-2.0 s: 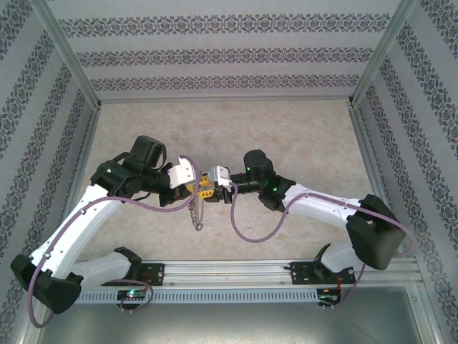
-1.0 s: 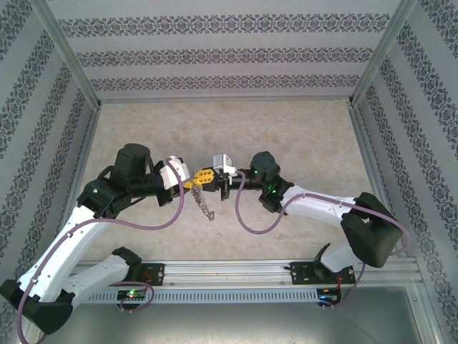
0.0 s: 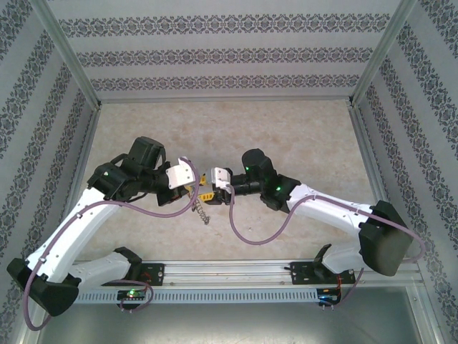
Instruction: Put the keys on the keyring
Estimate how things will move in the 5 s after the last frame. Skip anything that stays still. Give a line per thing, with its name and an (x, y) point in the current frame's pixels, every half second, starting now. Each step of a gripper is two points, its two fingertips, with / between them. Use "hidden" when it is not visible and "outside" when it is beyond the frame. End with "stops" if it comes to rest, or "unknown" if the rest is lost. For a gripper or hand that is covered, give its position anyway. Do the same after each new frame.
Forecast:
key with red tag: (193, 205) hidden hidden (192, 203) (188, 197) (185, 198) (185, 204) (185, 205) (185, 206) (185, 206) (185, 201)
robot's left gripper: (190, 188)/(190, 189) (192, 194)/(192, 194) (190, 189)/(191, 195) (186, 183)/(188, 190) (189, 183)/(189, 187) (187, 186)/(187, 186) (186, 193)/(186, 194) (189, 196)/(189, 197) (188, 197)/(188, 198) (181, 185)/(185, 197) (180, 184)/(184, 193)
robot's right gripper: (198, 196)/(198, 186) (196, 198)/(195, 191) (192, 190)/(192, 190) (192, 186)/(192, 186) (191, 181)/(191, 181) (190, 185)/(190, 185) (196, 202)/(196, 193) (193, 199)/(193, 194) (191, 196)/(191, 196) (186, 188)/(186, 188) (185, 184)/(185, 184)

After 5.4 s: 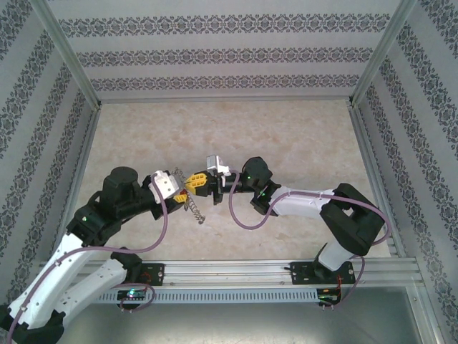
large metal keyring with small rings: (188, 196) (191, 198) (194, 200) (199, 198) (201, 200) (203, 202) (203, 203) (203, 202) (202, 204) (202, 201) (200, 192)
key with red tag: (185, 197) (187, 197) (191, 197) (195, 198) (196, 197) (196, 199) (196, 200) (197, 201) (195, 199) (193, 197) hidden
key with yellow tag: (191, 190) (196, 190) (201, 190) (206, 189) (206, 190) (206, 191) (205, 192) (205, 193) (205, 193) hidden hidden
robot's left gripper: (180, 183)/(186, 196) (178, 188)/(186, 201) (182, 189)/(191, 207) (185, 194)/(188, 202) (191, 190)/(195, 200) (195, 189)/(199, 200) (198, 191)/(202, 203) (199, 195)/(202, 202) (197, 197)/(198, 198) (191, 194)/(191, 196) (188, 196)/(188, 197)
robot's right gripper: (186, 184)/(186, 184) (191, 180)/(191, 180) (195, 184)/(195, 184) (200, 185)/(200, 185) (200, 187)/(200, 187) (199, 189)/(199, 189) (199, 189)/(199, 189) (199, 189)/(199, 189) (198, 190)/(198, 190) (198, 193)/(198, 193) (198, 194)/(198, 194)

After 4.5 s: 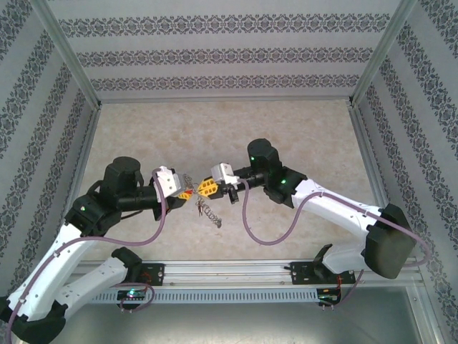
large metal keyring with small rings: (202, 201) (200, 192) (198, 183) (198, 170) (236, 173) (292, 189) (262, 191) (235, 190) (221, 187) stops
key with red tag: (193, 197) hidden hidden hidden hidden hidden hidden (213, 194) (198, 188) (195, 185) (195, 185)
key with blue tag: hidden hidden hidden hidden hidden hidden hidden (252, 173) (242, 173) stops
robot's left gripper: (191, 194)/(191, 195) (188, 196)/(188, 197) (186, 186)/(186, 187) (194, 158)/(193, 159) (230, 152)/(229, 153) (272, 173)/(272, 174) (235, 190)/(235, 190) (209, 181)/(209, 182) (186, 171)/(187, 192) (154, 143)/(175, 160) (139, 170)/(163, 176)
robot's right gripper: (198, 193)/(198, 193) (198, 194)/(198, 194) (207, 199)/(207, 187) (245, 169)/(254, 157) (278, 152)/(307, 144) (310, 144)/(341, 145) (318, 146)/(349, 148) (317, 146)/(347, 149) (318, 145)/(347, 149) (304, 150)/(332, 150) (288, 167)/(313, 163)

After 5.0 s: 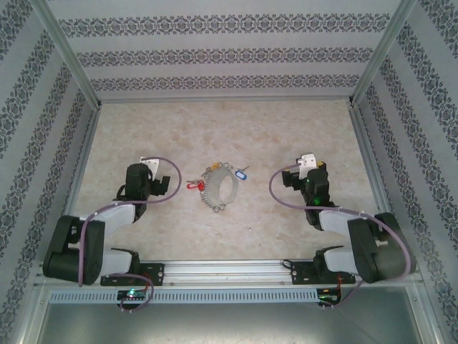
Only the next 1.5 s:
robot's left gripper: (139, 170)/(163, 176) (141, 162)/(166, 166) stops
robot's right gripper: (288, 167)/(313, 163) (295, 158)/(319, 158) stops

